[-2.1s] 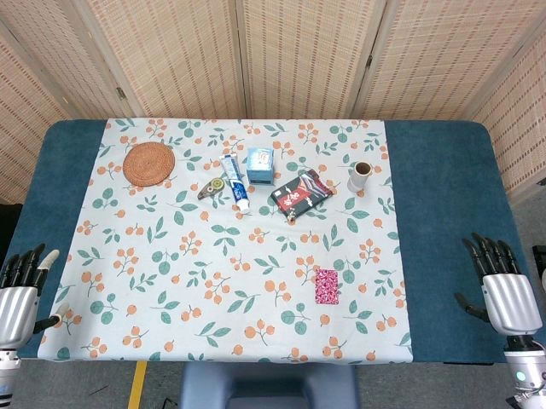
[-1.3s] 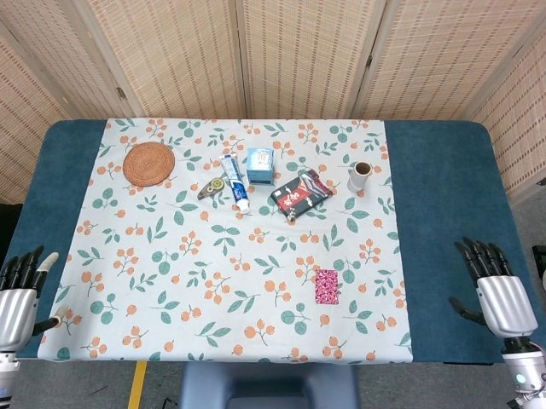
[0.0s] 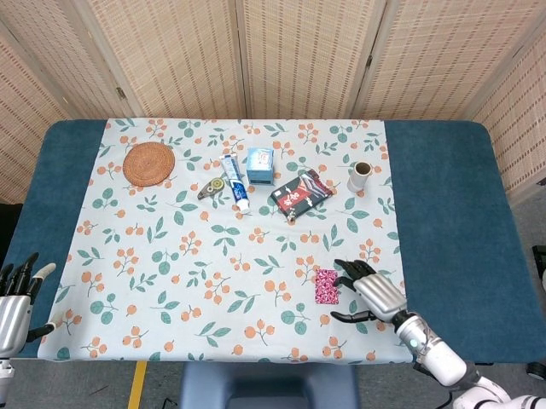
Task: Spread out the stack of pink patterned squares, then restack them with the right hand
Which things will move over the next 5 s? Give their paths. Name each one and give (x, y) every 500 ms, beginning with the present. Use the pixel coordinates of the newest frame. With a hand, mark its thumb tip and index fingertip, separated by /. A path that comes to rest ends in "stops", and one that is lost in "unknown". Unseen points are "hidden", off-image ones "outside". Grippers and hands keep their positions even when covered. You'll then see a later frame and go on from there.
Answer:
pink patterned card: (327, 286) (327, 286) (327, 286) (344, 286) (354, 285) (353, 286) (355, 286) (359, 285) stops
pink patterned card: hidden hidden hidden (328, 287) (328, 287) (328, 287) (328, 287) (328, 287) (328, 287) (329, 282) (331, 275)
left robot hand: (62, 313)/(55, 264) (61, 315)/(53, 268) (60, 316)/(53, 270) (59, 318)/(52, 272) (60, 318)/(53, 274) (60, 317)/(52, 275) stops
right robot hand: (331, 314)/(334, 284) (317, 310)/(322, 282) (314, 313)/(319, 285) (332, 314)/(338, 286) (343, 313)/(349, 285) (337, 311)/(343, 284) (337, 308)/(344, 282) (337, 308)/(344, 282) (331, 313)/(337, 286) (325, 312)/(330, 285) (325, 301)/(331, 275)

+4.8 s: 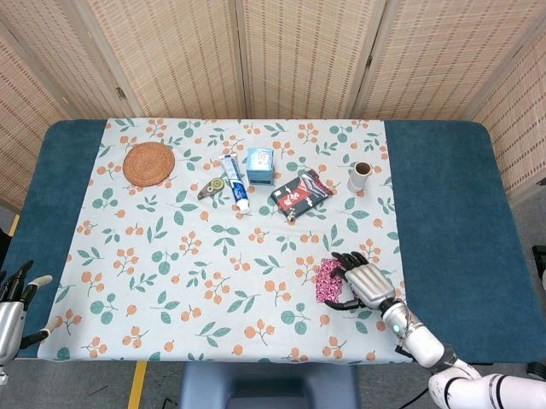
pink patterned card: (331, 275) (331, 275) (331, 275) (334, 263) (338, 256) stops
right robot hand: (325, 302)/(332, 275) (324, 301)/(330, 273) (326, 321)/(331, 293) (327, 306)/(334, 279) (329, 290)/(336, 266) (322, 286)/(330, 261) (318, 287)/(326, 262) (319, 295)/(326, 270) (335, 295)/(343, 270) (347, 289)/(354, 266) (347, 294)/(357, 271)

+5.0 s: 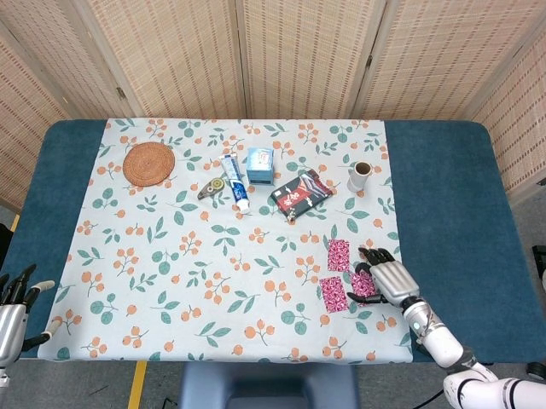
pink patterned card: (334, 294) (334, 294) (334, 294) (334, 294) (334, 294) (334, 294) (334, 294) (337, 294) (349, 291) (361, 290) (366, 291)
right robot hand: (347, 294)/(357, 271) (356, 294)/(366, 270) (356, 305)/(356, 272) (349, 312)/(345, 273) (340, 314)/(333, 272) (337, 316)/(328, 275) (336, 314)/(328, 275) (342, 312)/(332, 276) (351, 308)/(343, 274) (363, 306)/(356, 273) (368, 308)/(363, 272)

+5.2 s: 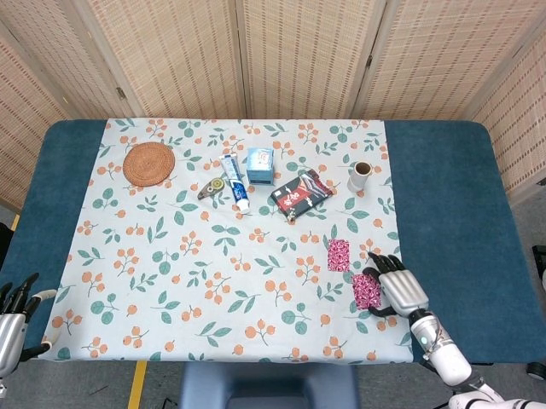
pink patterned card: (338, 256) (338, 256) (338, 256) (338, 256) (338, 256) (338, 256) (338, 256) (346, 266) (359, 282) (366, 291) (366, 291)
right robot hand: (369, 308)/(363, 272) (369, 311)/(364, 271) (364, 302)/(359, 260) (351, 285)/(348, 244) (337, 274)/(336, 235) (337, 273)/(337, 236) (338, 273)/(338, 237) (347, 283)/(344, 247) (361, 299)/(355, 263) (369, 308)/(363, 273) (369, 308)/(363, 272)

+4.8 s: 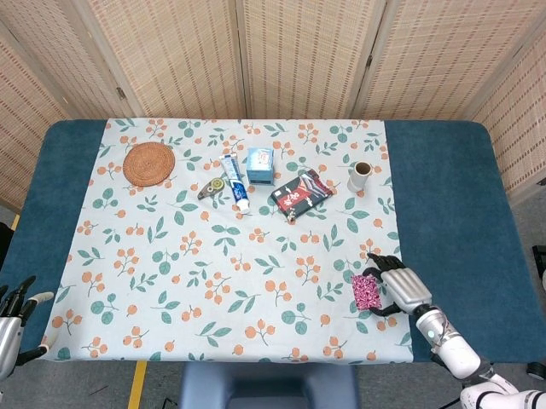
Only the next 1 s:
right robot hand: (369, 308)/(363, 273) (369, 308)/(363, 270) (380, 300)/(375, 260)

